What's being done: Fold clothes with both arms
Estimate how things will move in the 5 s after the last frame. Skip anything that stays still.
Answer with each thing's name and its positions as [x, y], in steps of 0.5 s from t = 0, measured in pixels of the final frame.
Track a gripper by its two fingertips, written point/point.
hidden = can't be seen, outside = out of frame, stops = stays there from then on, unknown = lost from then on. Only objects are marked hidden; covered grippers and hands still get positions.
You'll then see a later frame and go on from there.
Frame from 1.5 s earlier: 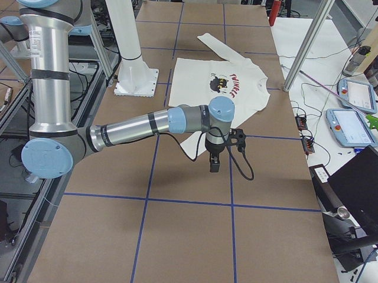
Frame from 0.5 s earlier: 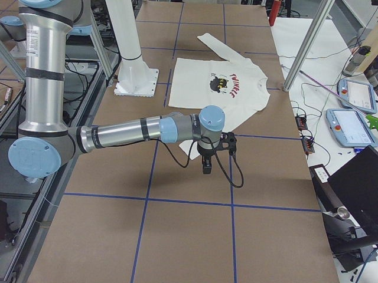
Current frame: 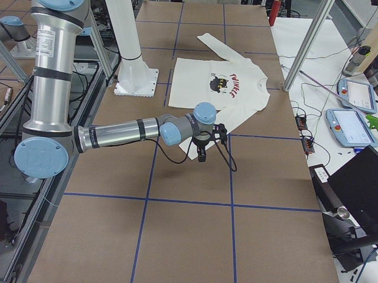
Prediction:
robot's right gripper: [196, 141]/[199, 157] [188, 140]/[191, 154] [189, 149]/[189, 163] [192, 147]/[191, 159] [191, 149]/[190, 151] [190, 150]/[190, 150] [193, 150]/[192, 157] [195, 151]/[194, 161] [194, 156]/[194, 156] [198, 135]/[198, 135] [223, 84]/[223, 84]

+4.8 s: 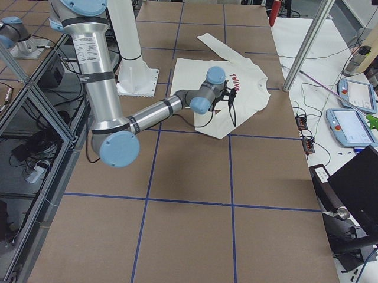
robot's left gripper: outside outside outside outside/[213, 1] [210, 20]/[209, 23] [209, 27]/[209, 31] [208, 32]/[207, 36] [207, 35]/[207, 35] [208, 33]/[208, 33] [219, 36]/[219, 36] [226, 67]/[226, 67]
robot's right gripper: [213, 107]/[213, 107] [234, 63]/[234, 63] [224, 48]/[224, 48] [223, 38]/[221, 47] [231, 51]/[228, 63] [231, 65]/[228, 78] [231, 66]/[227, 79] [230, 65]/[227, 78] [232, 64]/[228, 77] [235, 74]/[232, 88] [239, 87]/[236, 102]

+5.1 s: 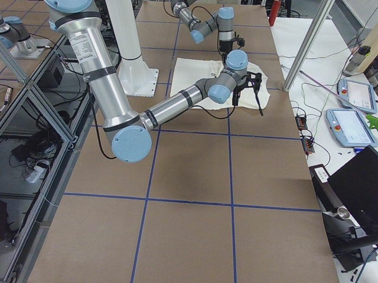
robot's left gripper: [226, 71]/[226, 71] [218, 95]/[218, 96] [219, 80]/[221, 83] [213, 58]/[214, 59] [210, 55]/[211, 57] [210, 55]/[211, 57] [210, 56]/[211, 58] [205, 56]/[208, 58] [190, 53]/[194, 56] [183, 54]/[187, 58] [179, 57]/[182, 61]
robot's right gripper: [239, 87]/[236, 103] [239, 89]/[237, 105] [232, 88]/[229, 103] [203, 90]/[198, 101] [178, 97]/[172, 106] [171, 100]/[166, 108] [169, 104]/[168, 105] [169, 101]/[169, 101] stops

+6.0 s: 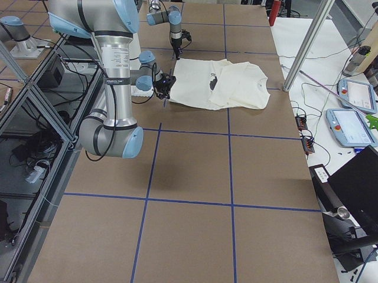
cream long-sleeve shirt: [219, 84] [214, 83] [210, 81] [213, 81] [220, 83] [225, 83] [229, 83] stops
robot's left gripper: [177, 59]/[178, 60] [176, 59]/[176, 59] [166, 54]/[166, 54] [170, 51]/[170, 51] [202, 49]/[202, 49] [225, 49]/[225, 49] [233, 53]/[233, 53] [234, 55]/[234, 55] [235, 55]/[236, 56] [232, 50]/[235, 51] [231, 49]/[234, 50]
robot's right gripper: [169, 98]/[169, 98] [169, 98]/[169, 98] [162, 92]/[162, 92] [169, 88]/[168, 88] [202, 87]/[202, 87] [229, 96]/[229, 96] [243, 99]/[243, 99] [247, 99]/[247, 99] [248, 99]/[247, 100] [236, 92]/[232, 99] [218, 96]/[212, 103]

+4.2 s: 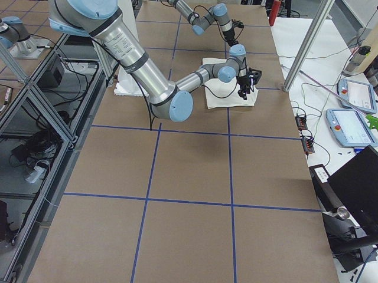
cream long-sleeve shirt: [230, 83] [230, 83] [230, 83] [230, 83] [230, 83] [230, 83] [230, 83] [220, 88] [206, 93] [189, 99] [184, 100]
robot's left gripper: [234, 52]/[237, 54] [231, 49]/[234, 51] [231, 48]/[233, 50] [231, 48]/[233, 50] [231, 48]/[234, 49] [231, 48]/[234, 49] [230, 47]/[233, 48] [229, 46]/[231, 47] [216, 49]/[218, 49] [199, 54]/[203, 54] [182, 65]/[187, 68]
robot's right gripper: [247, 94]/[245, 99] [224, 95]/[220, 102] [214, 96]/[207, 103] [211, 101]/[204, 108] [210, 103]/[204, 109] [210, 104]/[205, 109] [208, 105]/[208, 105] [199, 101]/[199, 102] [157, 91]/[157, 92] [139, 92]/[134, 98] [176, 83]/[167, 94]

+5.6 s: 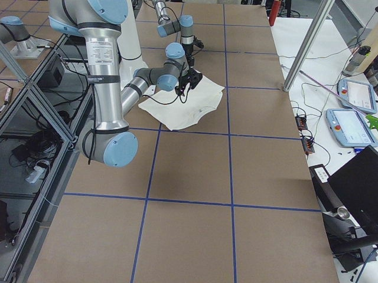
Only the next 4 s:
cream long-sleeve shirt: [184, 100] [184, 100] [184, 99] [195, 95] [207, 90] [219, 86] stops
robot's left gripper: [186, 69]/[190, 72] [189, 71]/[192, 73] [193, 72]/[194, 73] [207, 67]/[207, 67] [243, 65]/[243, 65] [241, 58]/[245, 59] [233, 52]/[236, 52] stops
robot's right gripper: [193, 84]/[184, 95] [194, 85]/[185, 96] [194, 85]/[185, 96] [194, 85]/[185, 96] [192, 83]/[183, 95] [185, 82]/[178, 94] [185, 87]/[177, 96] [189, 91]/[183, 97] [185, 95]/[184, 96]

